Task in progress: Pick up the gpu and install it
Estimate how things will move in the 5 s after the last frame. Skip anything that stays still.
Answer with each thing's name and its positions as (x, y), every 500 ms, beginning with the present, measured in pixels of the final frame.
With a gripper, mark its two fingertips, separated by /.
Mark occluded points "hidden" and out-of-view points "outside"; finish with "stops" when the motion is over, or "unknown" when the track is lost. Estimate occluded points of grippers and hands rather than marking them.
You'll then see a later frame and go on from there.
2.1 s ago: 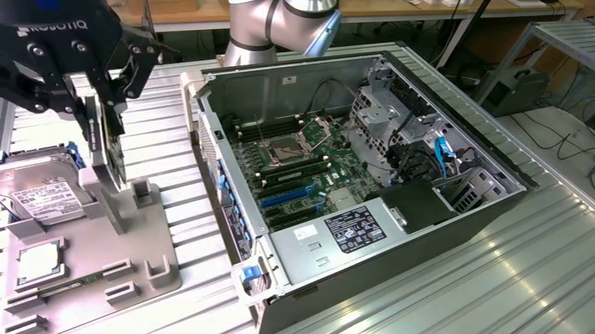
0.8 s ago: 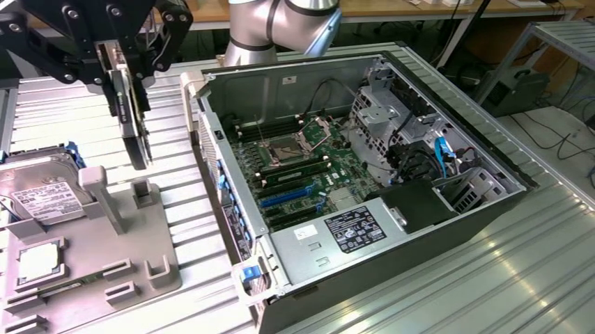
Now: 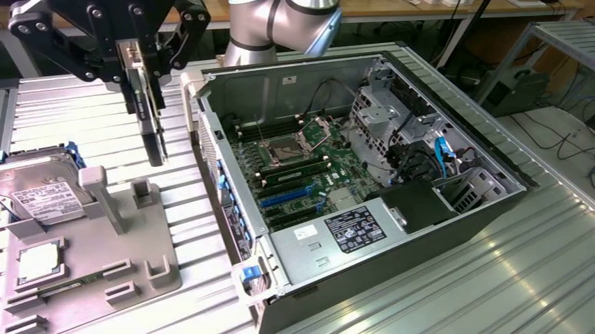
graphics card: (145, 108) (155, 106) (164, 105) (174, 104) (184, 102) (196, 100) (207, 98) (218, 96) (230, 95) (241, 93) (250, 92)
gripper: (156, 105)/(137, 108) (166, 103)/(146, 106) (173, 102)/(154, 105) (182, 101)/(164, 104) (191, 99)/(173, 102) (203, 97)/(185, 101) (213, 96)/(196, 99) (222, 94)/(205, 97) (234, 93)/(217, 96) (244, 91)/(228, 94) (252, 90)/(236, 93)

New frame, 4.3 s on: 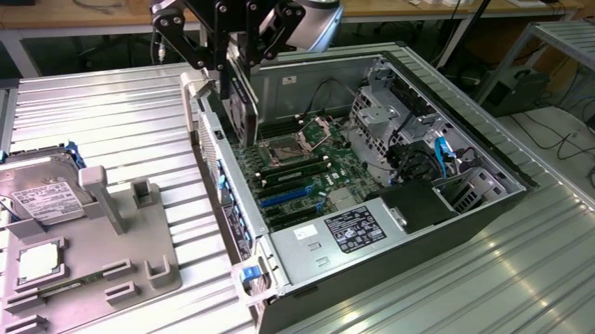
graphics card: (237, 94) (246, 92) (255, 91) (264, 90) (272, 89) (280, 88) (288, 87) (293, 86) (301, 85) (308, 84) (316, 82)
gripper: (240, 92)/(224, 95) (249, 90)/(233, 93) (257, 89)/(241, 92) (265, 88)/(250, 91) (274, 87)/(259, 89) (281, 86)/(267, 88) (289, 84)/(274, 87) (295, 83)/(281, 86) (302, 82)/(288, 85) (308, 82)/(295, 84) (318, 80)/(305, 82)

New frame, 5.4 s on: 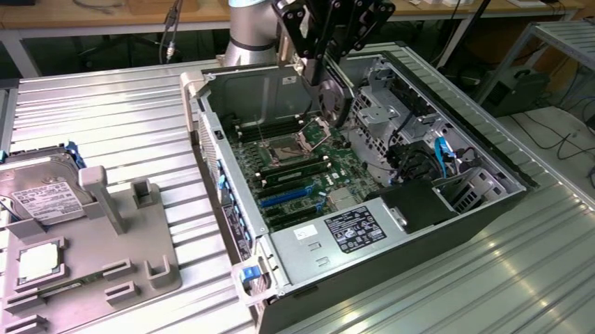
graphics card: (324, 81) (331, 80) (338, 79) (346, 78) (353, 77) (358, 76) stops
gripper: (324, 79)/(311, 81) (332, 78)/(319, 80) (342, 77)/(329, 79) (350, 75)/(337, 78) (357, 75)/(345, 77) (363, 74)/(351, 76) stops

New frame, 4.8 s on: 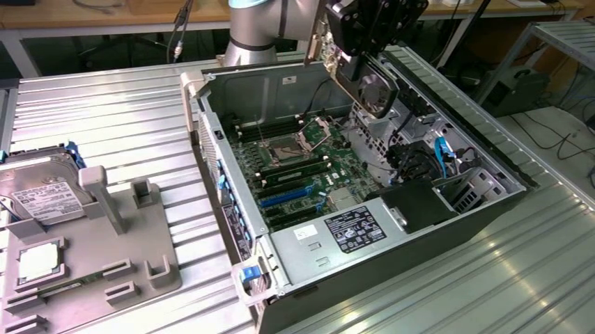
graphics card: (358, 75) (356, 74) (354, 73) (352, 73) (350, 71) (348, 70) (346, 70) stops

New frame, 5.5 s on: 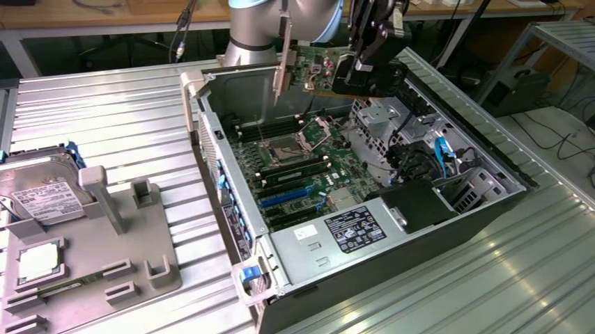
graphics card: (342, 71) (342, 72) (342, 72) (341, 72) (341, 74) (342, 75) (342, 77) (342, 79) (340, 83) (338, 87) (336, 91)
gripper: (351, 73)/(354, 82) (351, 74)/(355, 83) (350, 74)/(355, 83) (349, 72)/(354, 81) (348, 73)/(354, 82) (350, 73)/(357, 82) (350, 74)/(357, 83) (349, 77)/(356, 86) (348, 81)/(355, 90) (347, 85)/(354, 94) (345, 89)/(352, 98)

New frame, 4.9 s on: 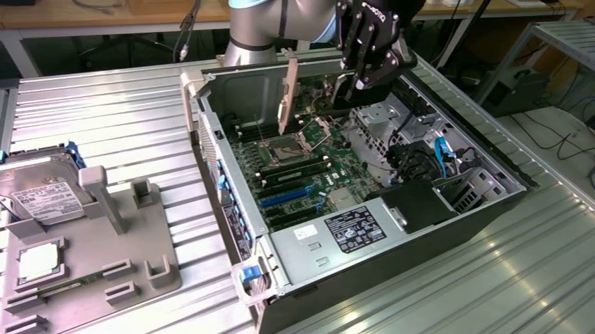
graphics card: (337, 91) (334, 94) (332, 98) (329, 103) (326, 108) (324, 111) (322, 115) (320, 118) (316, 123) (313, 126) (311, 128)
gripper: (346, 88)/(352, 97) (343, 91)/(350, 100) (342, 95)/(348, 104) (339, 99)/(345, 108) (336, 104)/(342, 112) (334, 107)/(340, 116) (330, 111)/(336, 120) (329, 114)/(335, 123) (326, 118)/(331, 127) (322, 121)/(327, 130) (319, 124)/(325, 133)

